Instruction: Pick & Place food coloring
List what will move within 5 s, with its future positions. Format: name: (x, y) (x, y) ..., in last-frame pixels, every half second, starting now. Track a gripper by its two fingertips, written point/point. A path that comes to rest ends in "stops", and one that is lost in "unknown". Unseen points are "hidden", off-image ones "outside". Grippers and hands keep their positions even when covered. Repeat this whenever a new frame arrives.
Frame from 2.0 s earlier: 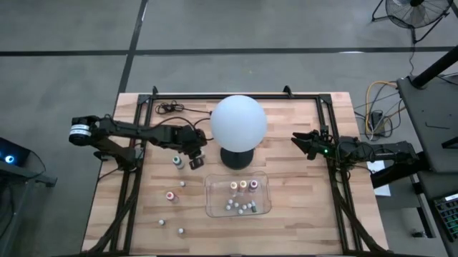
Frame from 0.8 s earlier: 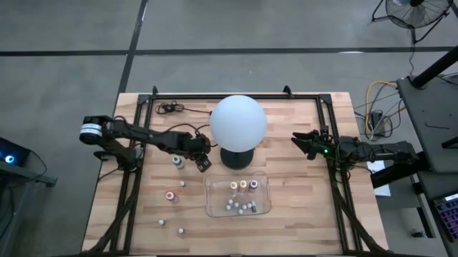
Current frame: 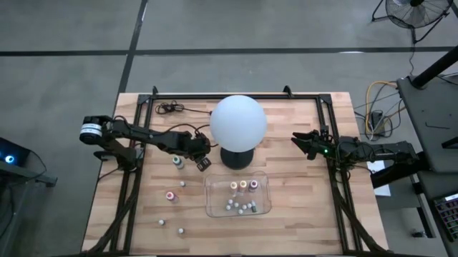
robot's left gripper: (204, 151)/(205, 153) (202, 149)/(203, 151) (194, 165)/(195, 167) (208, 179)/(209, 180) (230, 195)/(230, 197) (236, 206)/(237, 208) stops

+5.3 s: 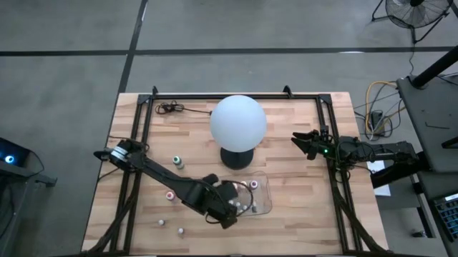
robot's left gripper: (229, 197)/(233, 204) (206, 178)/(214, 185) (188, 173)/(197, 179) (179, 179)/(189, 182) (179, 182)/(188, 185) (180, 184)/(188, 186) (183, 185)/(187, 186) (184, 184)/(188, 186) (186, 185)/(188, 186) stops

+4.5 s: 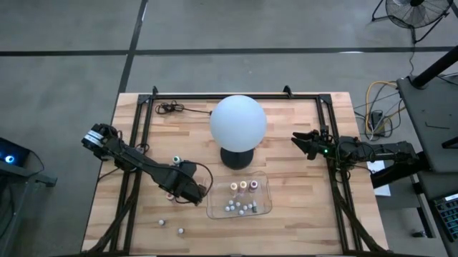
robot's left gripper: (190, 184)/(191, 185) (188, 185)/(189, 186) (195, 190)/(196, 192) (211, 194)/(212, 195) (223, 197)/(224, 199) (228, 202)/(228, 203) stops

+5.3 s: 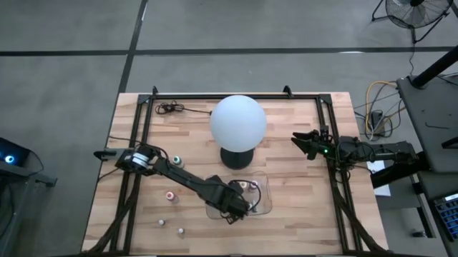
robot's left gripper: (228, 199)/(229, 202) (221, 192)/(229, 202) (213, 194)/(224, 203) (186, 207)/(197, 217) (159, 209)/(168, 222) (155, 213)/(162, 227) (160, 216)/(166, 228) (160, 216)/(167, 228) (160, 220)/(167, 232) (160, 222)/(166, 231) (162, 225)/(164, 229)

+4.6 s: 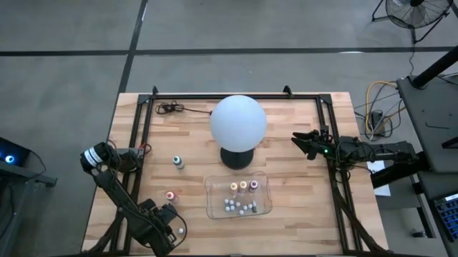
robot's left gripper: (161, 222)/(166, 231) (162, 225)/(164, 228) (162, 229)/(163, 230) (155, 228)/(155, 230) (170, 223)/(171, 225) (193, 208)/(194, 209) (213, 203)/(214, 204) (223, 203)/(224, 205) stops

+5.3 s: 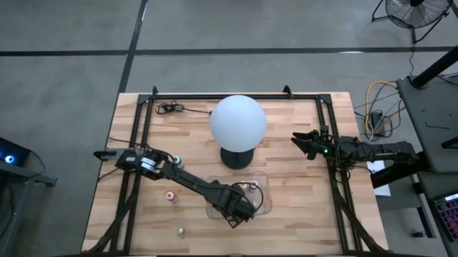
robot's left gripper: (226, 205)/(228, 207) (226, 204)/(228, 207) (223, 200)/(229, 208) (213, 201)/(223, 215) (193, 213)/(200, 230) (177, 222)/(182, 241) (178, 227)/(183, 244) (180, 225)/(185, 240) (181, 225)/(186, 241) (181, 229)/(185, 240) (182, 233)/(184, 236)

